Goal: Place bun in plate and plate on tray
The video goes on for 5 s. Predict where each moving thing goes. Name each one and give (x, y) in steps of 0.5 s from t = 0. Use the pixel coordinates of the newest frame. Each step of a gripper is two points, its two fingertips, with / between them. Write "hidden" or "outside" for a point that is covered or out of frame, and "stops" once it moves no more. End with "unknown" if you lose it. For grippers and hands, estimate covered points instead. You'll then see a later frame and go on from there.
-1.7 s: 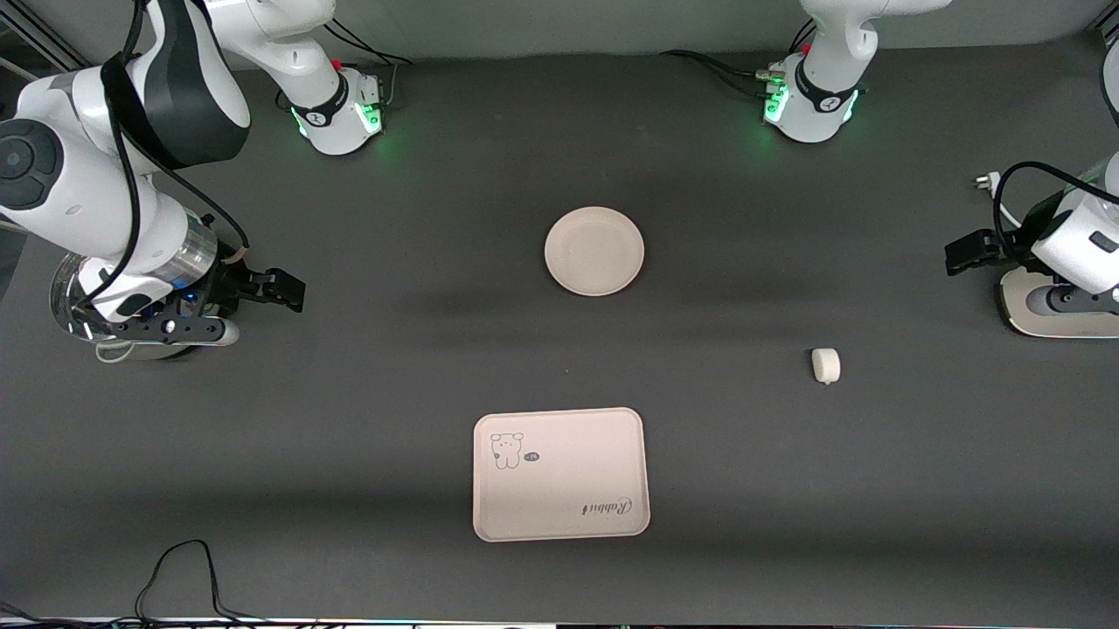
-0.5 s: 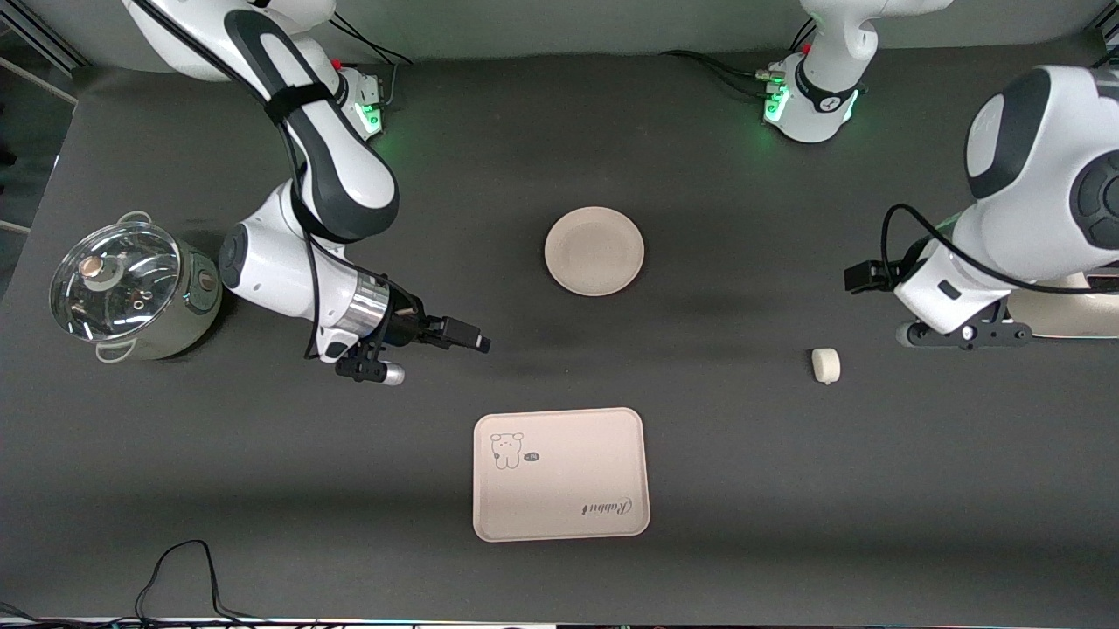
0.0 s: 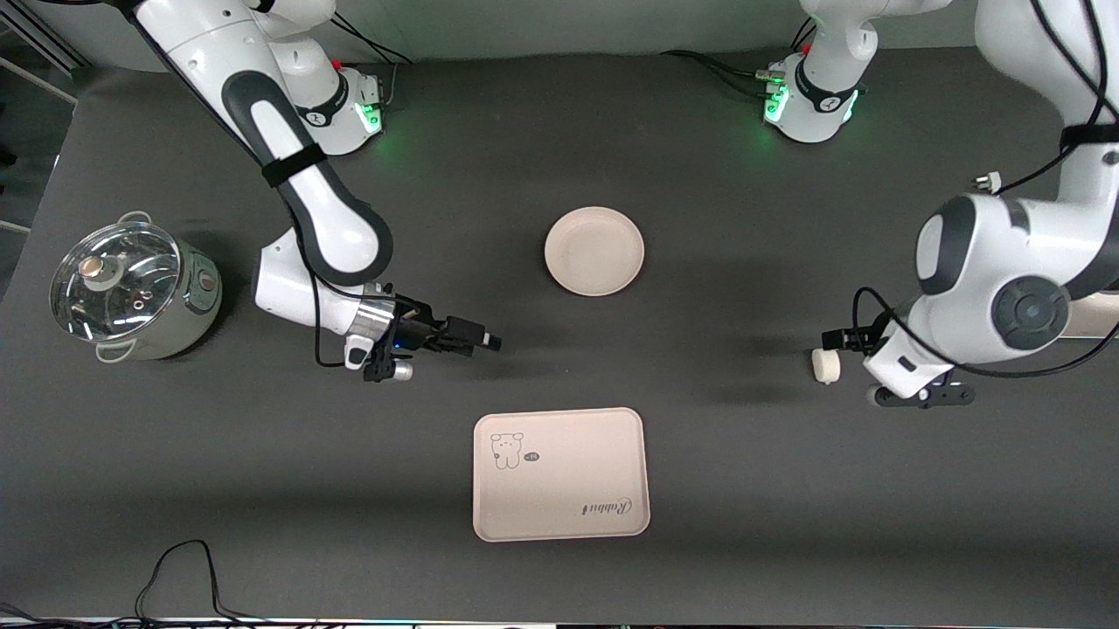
small white bun: (825, 365) (825, 365) (825, 365) (825, 365) (825, 365) (834, 362) (896, 317) hidden hidden hidden hidden
robot's left gripper: (832, 343)/(888, 341) (810, 362)/(860, 362) (809, 360)/(857, 361) (807, 361)/(852, 359) (811, 361)/(840, 359) (825, 357)/(838, 357) (882, 310)/(901, 309) (879, 219)/(903, 218) (682, 214)/(703, 211) (597, 231)/(615, 228) (585, 248)/(600, 245)
robot's right gripper: (473, 351)/(499, 346) (482, 321)/(501, 308) (494, 311)/(509, 298) (502, 314)/(515, 305) (507, 312)/(519, 302) (506, 314)/(518, 304) (500, 313)/(515, 301) (502, 314)/(517, 300) (494, 318)/(506, 303) (487, 321)/(498, 307) (480, 326)/(491, 312)

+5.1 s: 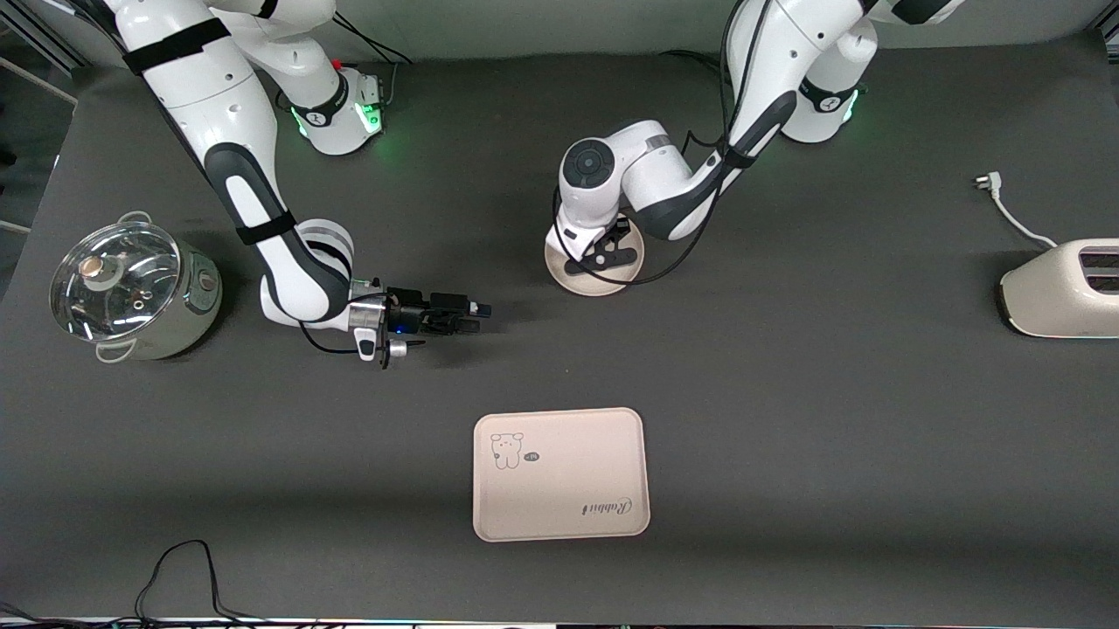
small white bun: hidden hidden hidden (593, 266) (593, 266) (593, 266) (593, 266) (593, 266) (593, 266) (590, 272) (577, 291)
round beige plate: (594, 250) (594, 250) (594, 250) (594, 250) (594, 250) (594, 250) (594, 250) (594, 250) (594, 250) (601, 251) (604, 275)
robot's left gripper: (584, 248)/(599, 245) (576, 251)/(607, 245) (600, 279)/(646, 265) (727, 283)/(786, 272) (896, 271)/(964, 266) (923, 263)/(993, 255) (929, 266)/(999, 258) (961, 263)/(1029, 253) (957, 257)/(1026, 249) (948, 252)/(1019, 246) (932, 249)/(1003, 244)
robot's right gripper: (480, 326)/(491, 312) (471, 332)/(482, 315) (468, 335)/(479, 324) (466, 339)/(477, 329) (470, 339)/(483, 330) (492, 323)/(511, 315) (508, 275)/(534, 265) (523, 244)/(556, 234) (534, 252)/(563, 246) (554, 255)/(555, 255) (560, 271)/(561, 271)

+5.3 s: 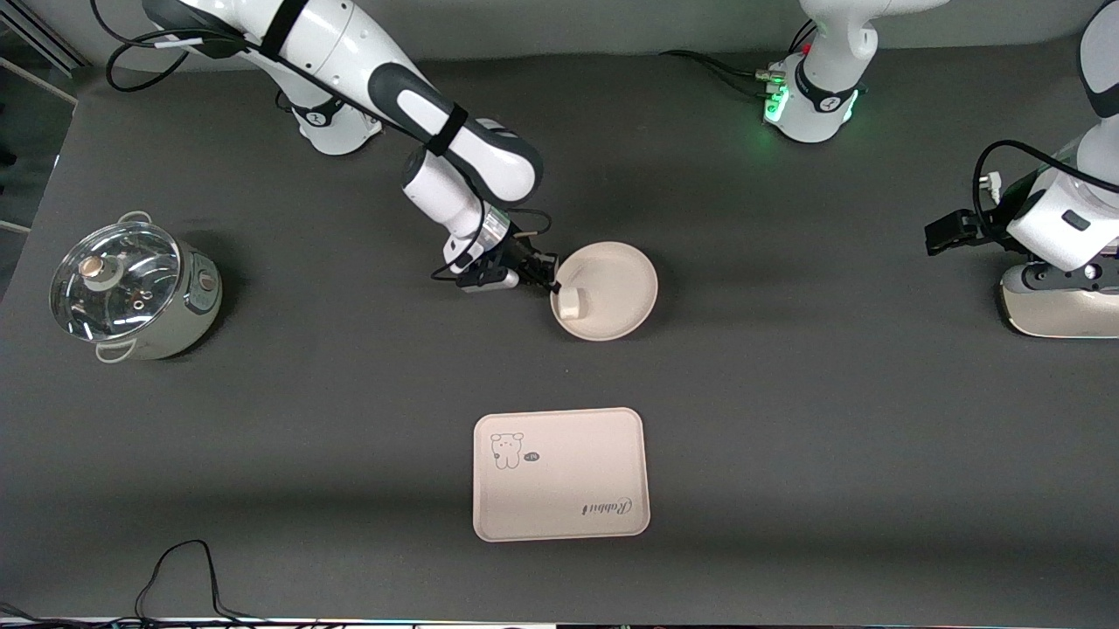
small white bun: (570, 302) (543, 357) (516, 413) (521, 467) (524, 481) (521, 490) stops
round beige plate: (605, 290) (580, 339) (555, 388) (558, 446) (558, 462) (554, 469) stops
robot's left gripper: (931, 249)/(1002, 245) (915, 268)/(984, 265) (891, 301)/(958, 301) (870, 358)/(933, 359) (865, 367)/(928, 369) (860, 366)/(923, 369) (859, 366)/(922, 368) (854, 364)/(917, 368) (824, 360)/(886, 364) (909, 293)/(976, 288) (959, 229)/(1031, 222)
robot's right gripper: (556, 291)/(557, 291) (533, 349)/(534, 349) (501, 398)/(503, 398) (498, 456)/(500, 456) (512, 453)/(514, 453) (498, 468)/(500, 468) (489, 475)/(507, 476) (388, 452)/(441, 454) (263, 363)/(320, 371) (161, 279)/(220, 282) (173, 272)/(232, 276)

